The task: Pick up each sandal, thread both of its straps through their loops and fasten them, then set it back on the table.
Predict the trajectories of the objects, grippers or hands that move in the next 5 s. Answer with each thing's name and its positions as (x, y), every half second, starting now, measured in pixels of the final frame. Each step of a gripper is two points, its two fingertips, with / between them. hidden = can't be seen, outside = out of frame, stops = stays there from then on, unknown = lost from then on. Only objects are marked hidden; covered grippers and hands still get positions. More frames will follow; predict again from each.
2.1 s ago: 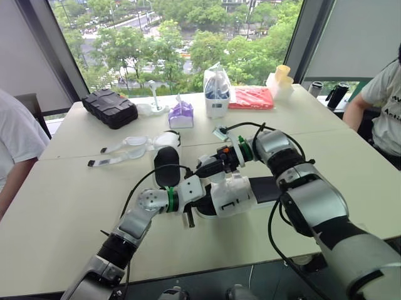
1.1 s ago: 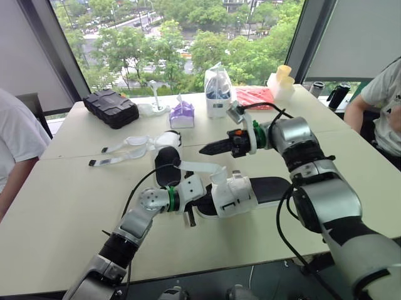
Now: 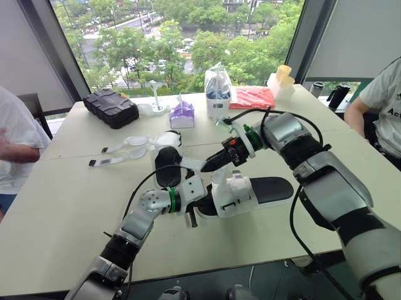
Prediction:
white and black sandal: (242, 196) (248, 198) (248, 197) (248, 198) (249, 199) (251, 200) stops
right gripper: (202, 167)/(200, 171) (208, 163)/(207, 166) (213, 179)/(214, 183) (226, 188)/(233, 202) (240, 193)/(255, 219) (255, 212)/(266, 239) (241, 224)/(241, 243) (228, 224)/(226, 232) (218, 197)/(216, 200) (217, 182)/(216, 184) (215, 187)/(214, 191)

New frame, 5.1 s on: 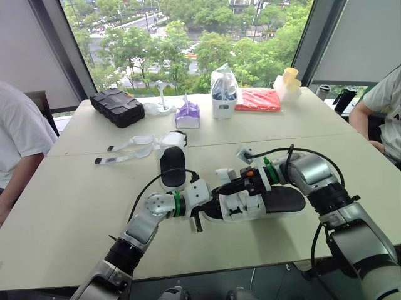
right gripper: (214, 189)/(214, 193) (214, 187)/(214, 190) (215, 183)/(214, 186) (215, 188)/(215, 191) (216, 190)/(215, 193) (217, 193)/(218, 197) (222, 196)/(223, 206) (229, 183)/(230, 208) (224, 190)/(224, 200) (225, 195)/(224, 202) (229, 197)/(227, 212)

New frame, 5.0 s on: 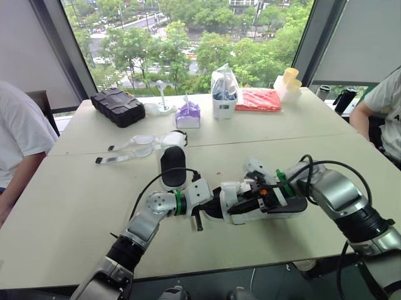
right gripper: (229, 197)/(227, 212) (251, 189)/(253, 214) (251, 219)/(249, 244) (244, 222)/(242, 238) (237, 226)/(235, 232) (245, 257)/(244, 262) (243, 214)/(242, 217) (232, 207)/(231, 211) (221, 179)/(223, 194) (221, 178)/(219, 189) (218, 178)/(219, 181)

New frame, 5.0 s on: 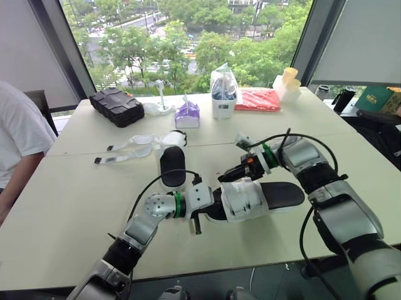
white and black sandal: (253, 199) (252, 199) (251, 198) (250, 198) (250, 198) (249, 200) (251, 200) (249, 198) (243, 197) (240, 191) (255, 170)
left gripper: (230, 206)/(230, 209) (229, 208)/(229, 212) (229, 209)/(229, 213) (229, 210)/(229, 214) (229, 211)/(229, 214) (228, 213)/(228, 217) (230, 214)/(230, 217) (222, 202)/(222, 205) (209, 189)/(208, 192) (200, 181)/(200, 184) (201, 171)/(201, 173)
right gripper: (218, 178)/(219, 181) (214, 171)/(215, 174) (214, 170)/(215, 173) (215, 172)/(217, 174) (217, 173)/(218, 175) (225, 163)/(222, 180) (234, 135)/(229, 159) (258, 151)/(259, 176) (237, 170)/(239, 185) (219, 183)/(221, 187) (236, 152)/(237, 158)

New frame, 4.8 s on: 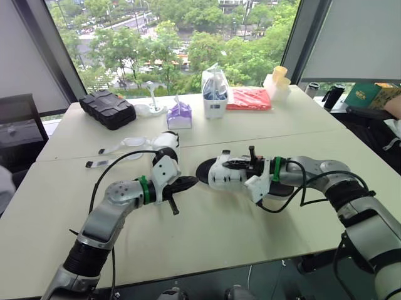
white and black sandal: (243, 176) (274, 160) (283, 162) (285, 164) (288, 166) (292, 167) (292, 167) (293, 167) (292, 167) (289, 167) (284, 165)
white and black sandal: (164, 159) (164, 159) (163, 158) (164, 158) (166, 158) (168, 157) (170, 158) (184, 172) (200, 198) (202, 209) (198, 210)
left gripper: (199, 179)/(198, 181) (204, 159)/(204, 161) (202, 158)/(202, 161) (186, 145)/(191, 154) (169, 132)/(183, 144) (160, 125)/(182, 134) (172, 126)/(182, 134) (195, 147)/(196, 152) (217, 181)/(214, 186) (219, 193)/(214, 202) (202, 178)/(194, 203)
right gripper: (222, 164)/(224, 169) (257, 136)/(256, 141) (273, 136)/(269, 143) (262, 147)/(254, 165) (247, 159)/(236, 184) (238, 165)/(226, 189) (239, 164)/(227, 188) (251, 158)/(238, 180) (264, 152)/(251, 172) (263, 157)/(251, 178) (249, 167)/(242, 189)

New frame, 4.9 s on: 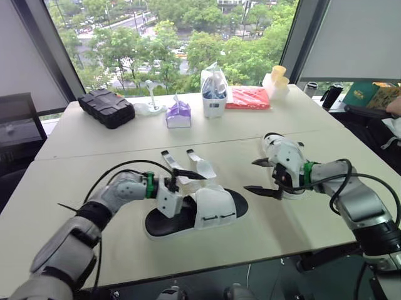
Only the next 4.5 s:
left gripper: (207, 179)/(195, 206) (185, 173)/(189, 190) (176, 169)/(186, 177) (187, 165)/(189, 167) (185, 151)/(188, 154) (189, 159)/(192, 161) (220, 208)/(216, 218) (215, 227)/(201, 261) (201, 217)/(204, 246) (207, 234)/(216, 259)
right gripper: (251, 163)/(243, 187) (241, 184)/(239, 197) (231, 200)/(232, 204) (222, 203)/(223, 207) stops

